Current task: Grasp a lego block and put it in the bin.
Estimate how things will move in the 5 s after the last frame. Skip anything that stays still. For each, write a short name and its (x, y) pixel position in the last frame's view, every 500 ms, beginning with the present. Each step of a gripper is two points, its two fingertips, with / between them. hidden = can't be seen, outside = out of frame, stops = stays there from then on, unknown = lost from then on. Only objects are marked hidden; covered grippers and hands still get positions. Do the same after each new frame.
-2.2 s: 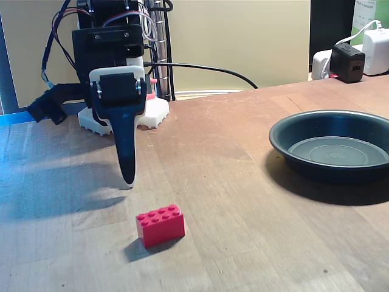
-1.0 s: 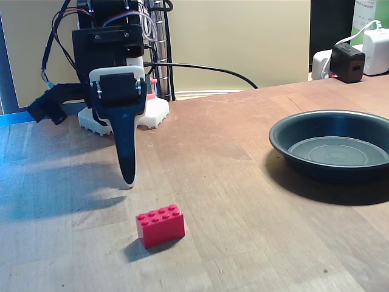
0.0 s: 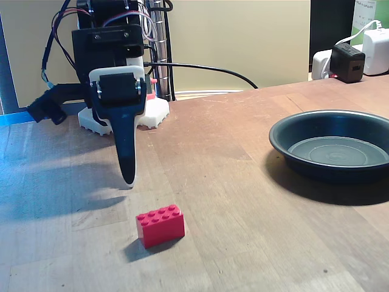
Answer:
red lego block: (160, 226) (160, 226) (160, 226) (160, 226) (160, 226) (160, 226) (160, 226) (160, 226) (160, 226) (159, 226) (148, 217)
black and white robot gripper: (130, 186)/(129, 182) (130, 186)/(130, 182) (130, 169)/(131, 172) (146, 139)/(151, 143) (156, 164)/(161, 170) (154, 174)/(165, 184) (152, 184)/(168, 197) (150, 194)/(171, 211) (156, 213)/(177, 235) (156, 214)/(177, 236) (155, 212)/(167, 226)

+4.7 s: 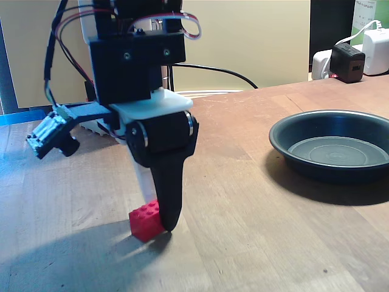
red lego block: (151, 220) (145, 215) (140, 185) (178, 143) (235, 113) (283, 101) (305, 113) (322, 129) (329, 153) (330, 156) (330, 156)
black and white robot gripper: (156, 213)/(170, 229) (154, 212)/(165, 224) (150, 183)/(162, 194) (186, 141)/(199, 151) (242, 111)/(254, 119) (290, 98)/(301, 107) (313, 110)/(324, 119) (331, 125)/(343, 135) (330, 128)/(347, 140) (310, 132)/(322, 137) (242, 141)/(254, 143)

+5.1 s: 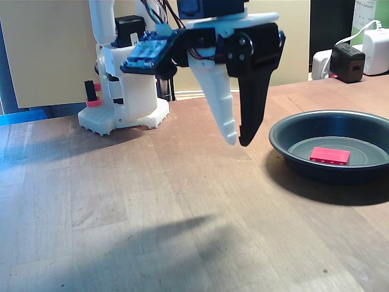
black and white robot gripper: (232, 142)/(244, 144) (197, 142)/(209, 144) (166, 166)/(174, 169) (157, 167)/(161, 170) (153, 158)/(154, 161) (142, 159)/(144, 162) (131, 171)/(133, 173) (128, 168)/(131, 170) (134, 172)/(137, 172) (134, 175)/(138, 173) (137, 175)/(140, 172)

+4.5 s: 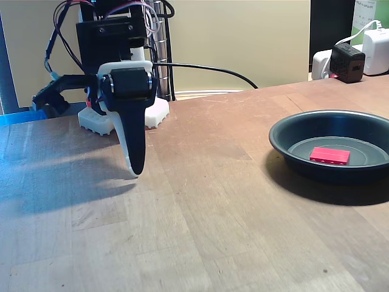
black and white robot gripper: (134, 175)/(138, 173) (137, 175)/(140, 172) (139, 175)/(143, 172) stops

